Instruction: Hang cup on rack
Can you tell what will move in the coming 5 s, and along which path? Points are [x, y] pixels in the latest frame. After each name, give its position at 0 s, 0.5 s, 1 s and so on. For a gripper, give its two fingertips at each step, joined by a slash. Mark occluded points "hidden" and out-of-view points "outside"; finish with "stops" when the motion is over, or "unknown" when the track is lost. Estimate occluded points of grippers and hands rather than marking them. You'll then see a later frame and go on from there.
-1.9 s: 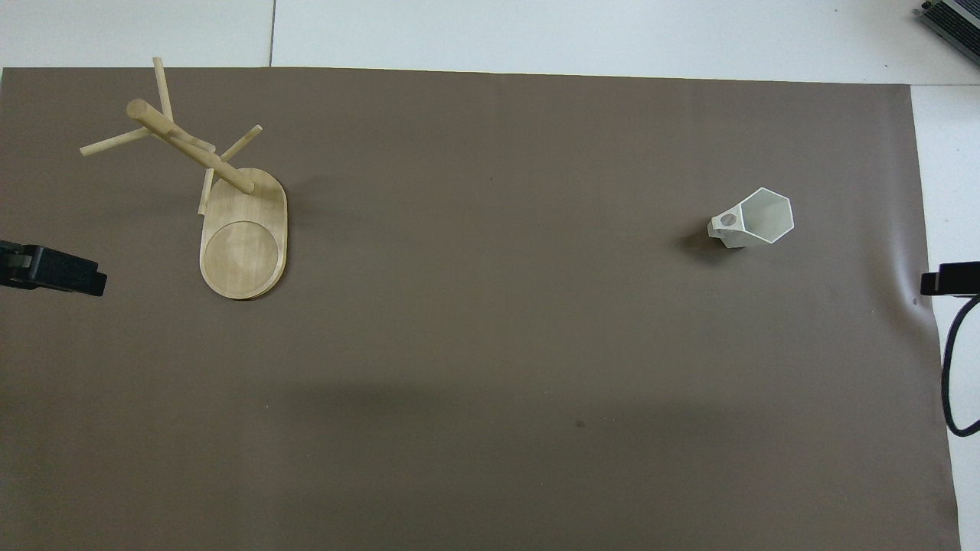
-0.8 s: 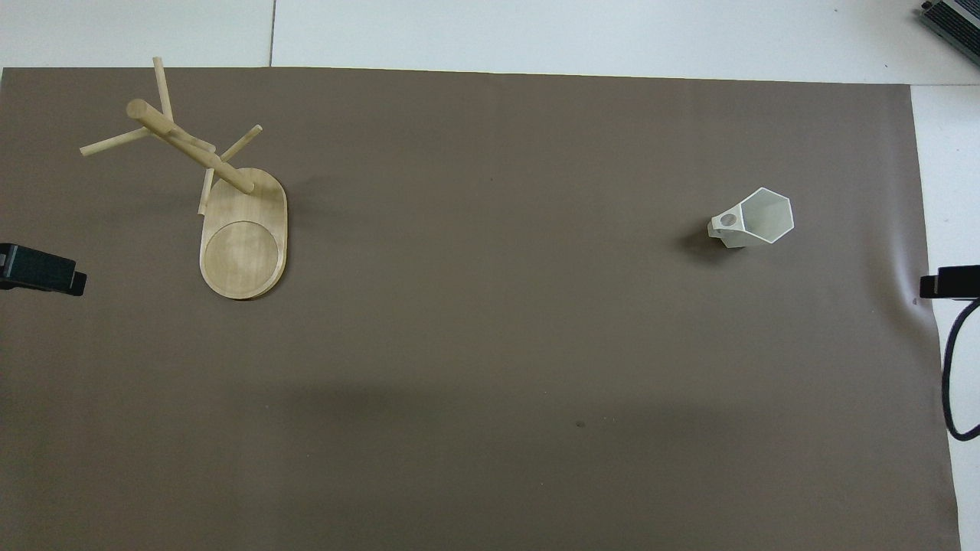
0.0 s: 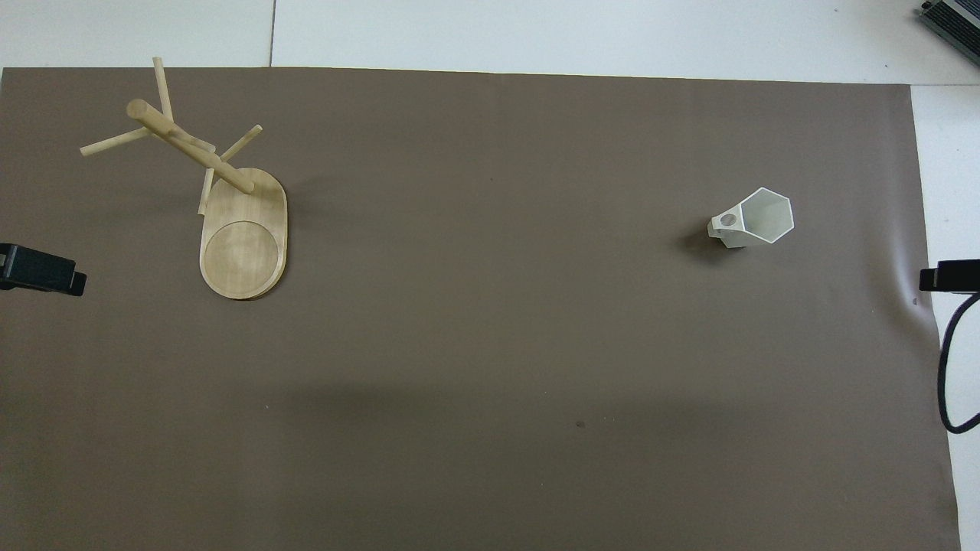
robot's right gripper: outside/[927, 281] outside/[914, 277] outside/[923, 268] outside/[913, 248] [923, 213]/[852, 218] [865, 207]/[803, 208] [828, 208]/[771, 206] [816, 218]/[761, 216] [811, 221]/[760, 219] [786, 221]/[773, 220] [777, 220]/[774, 220]

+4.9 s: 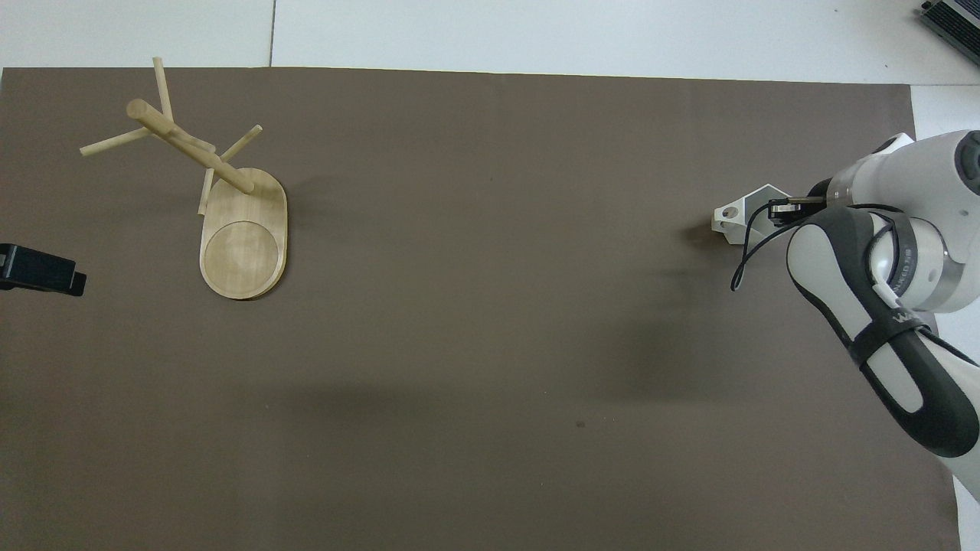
white faceted cup: [758, 216] [743, 203] [716, 192] [630, 196] [551, 213] [473, 222] [391, 221] [325, 216] [301, 215] [294, 216] [291, 216]
robot's left gripper: [71, 283]/outside [71, 283]/outside [71, 283]/outside [75, 290]/outside [83, 297]/outside [157, 257]/[84, 301] [201, 189]/[173, 275] [213, 170]/[213, 266] [226, 169]/[231, 264] [255, 178]/[262, 272] [265, 186]/[273, 268]
robot's right gripper: [778, 220]/[776, 220] [772, 210]/[769, 210] [747, 199]/[745, 198] [656, 205]/[654, 204] [586, 216]/[583, 216] [502, 222]/[499, 222] [428, 221]/[425, 221] [354, 221]/[351, 221] [341, 224]/[338, 224] [329, 232]/[326, 231] [330, 230]/[327, 229]

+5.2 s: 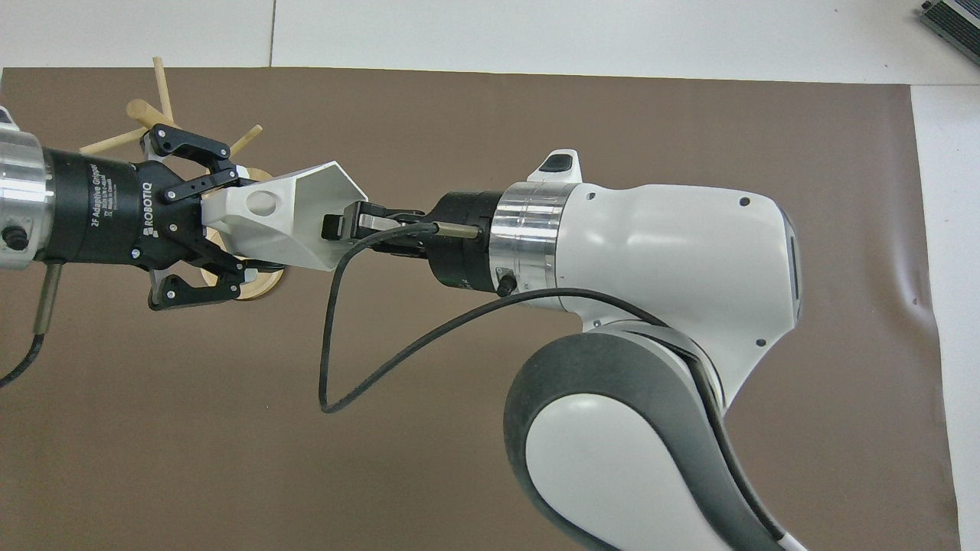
white faceted cup: [291, 216] [285, 208] [279, 191] [266, 165] [248, 153] [254, 158] [253, 155] [253, 154] [246, 151] [229, 148] [220, 148]
robot's left gripper: [269, 194]/[276, 261] [265, 192]/[273, 258] [257, 184]/[270, 248] [240, 175]/[268, 227] [221, 173]/[258, 212] [231, 182]/[269, 210] [235, 181]/[273, 204] [230, 180]/[268, 201] [227, 178]/[266, 197] [206, 174]/[245, 191] [201, 176]/[240, 191]
robot's right gripper: [331, 228]/[328, 227] [336, 226]/[323, 223] [373, 230]/[306, 219] [409, 204]/[341, 192] [518, 162]/[454, 173] [670, 167]/[609, 195] [815, 176]/[748, 191] [880, 205]/[813, 207] [897, 231]/[828, 220] [932, 231]/[860, 218] [973, 228]/[894, 213]

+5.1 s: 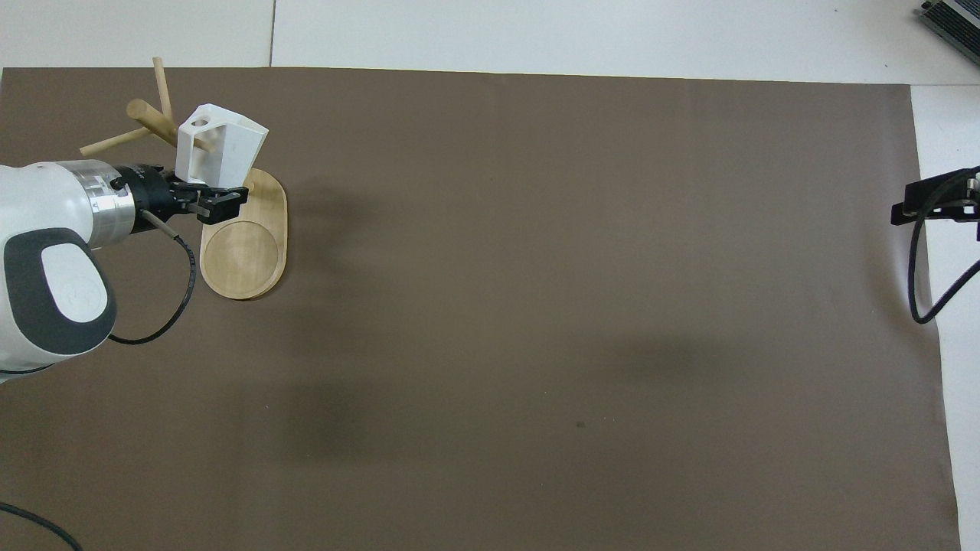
robot's left gripper: [201, 177]/[240, 192] [193, 181]/[232, 194] [195, 183]/[234, 196] [183, 180]/[237, 198] [187, 185]/[239, 207] [161, 204]/[204, 248] [167, 224]/[179, 293] [155, 243]/[123, 313] [150, 242]/[84, 286] [131, 240]/[47, 245] [104, 253]/[13, 241]
robot's right gripper: [978, 232]/[898, 216] outside/[900, 224] [959, 233]/[876, 227] stops

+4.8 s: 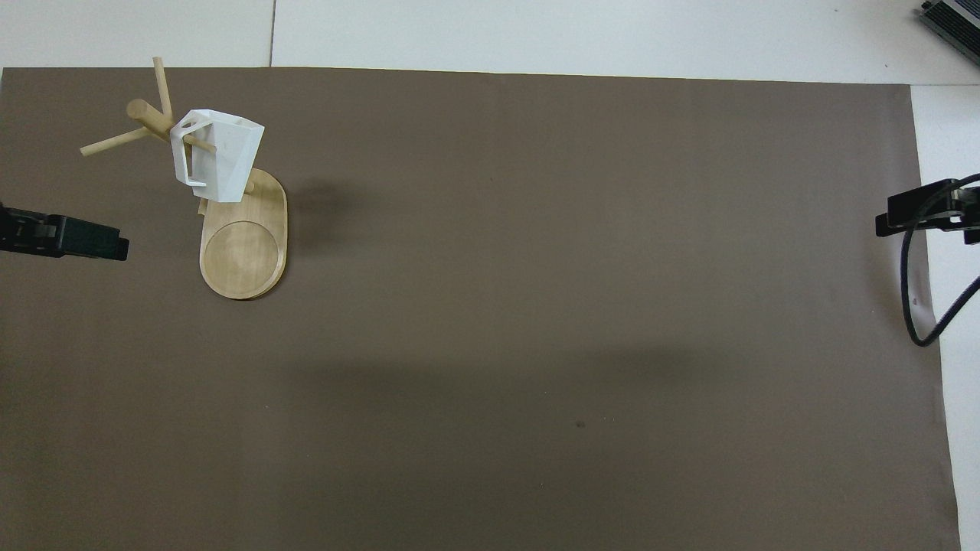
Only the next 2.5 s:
robot's left gripper: [115, 248]/[28, 241] [97, 255]/[4, 241] [63, 264]/outside stops

